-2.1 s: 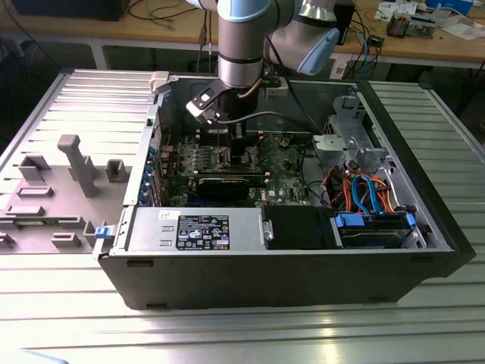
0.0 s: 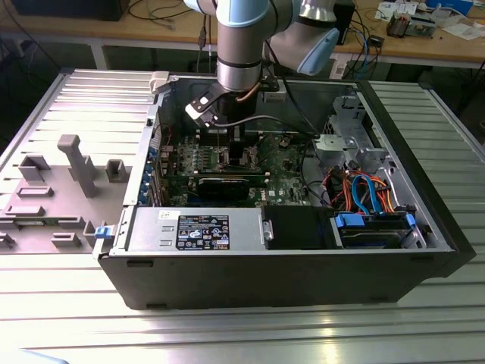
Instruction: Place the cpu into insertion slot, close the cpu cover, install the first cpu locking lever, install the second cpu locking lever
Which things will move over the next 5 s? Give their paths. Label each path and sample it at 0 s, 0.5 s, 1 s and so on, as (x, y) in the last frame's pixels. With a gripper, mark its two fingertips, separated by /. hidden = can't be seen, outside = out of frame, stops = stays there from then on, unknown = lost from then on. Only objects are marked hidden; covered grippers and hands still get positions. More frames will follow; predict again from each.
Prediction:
gripper: (234, 166)/(233, 153) (234, 166)/(233, 153) (234, 166)/(233, 152) (234, 165)/(233, 149) (234, 161)/(234, 146) (234, 158)/(234, 152) (235, 156)/(235, 156) (235, 158)/(235, 157) (235, 155)/(235, 155) (236, 149)/(236, 149) (236, 140)/(236, 140)

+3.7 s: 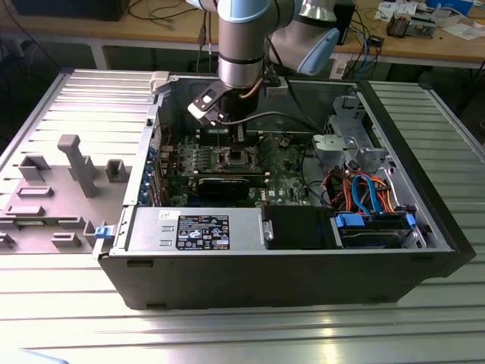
gripper: (235, 158)/(235, 157) (235, 152)/(235, 152) (236, 146)/(236, 146) (237, 138)/(237, 138) (237, 135)/(237, 135) (237, 133)/(237, 133) (237, 133)/(237, 133) (237, 133)/(237, 133) (240, 136)/(240, 136) (247, 138)/(247, 138) (253, 138)/(253, 137)

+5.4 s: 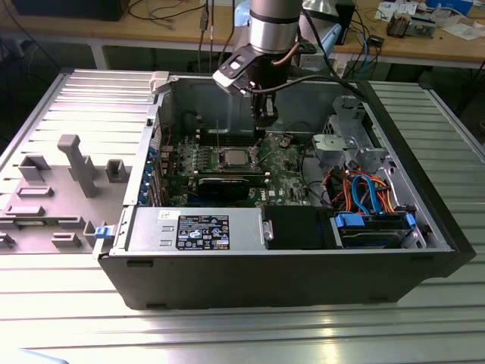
metal CPU socket cover: (263, 149) (263, 149) (263, 149) (263, 149) (263, 149) (262, 149) (261, 148) (260, 148) (258, 147) (255, 146) (253, 146)
gripper: (260, 137)/(260, 137) (272, 136)/(272, 136) (280, 137)/(280, 137) (285, 139)/(285, 139) (285, 142)/(285, 142) (284, 143)/(284, 143) (281, 142)/(281, 142) (278, 142)/(278, 142) (274, 142)/(274, 142) (269, 142)/(269, 142) (266, 142)/(266, 142)

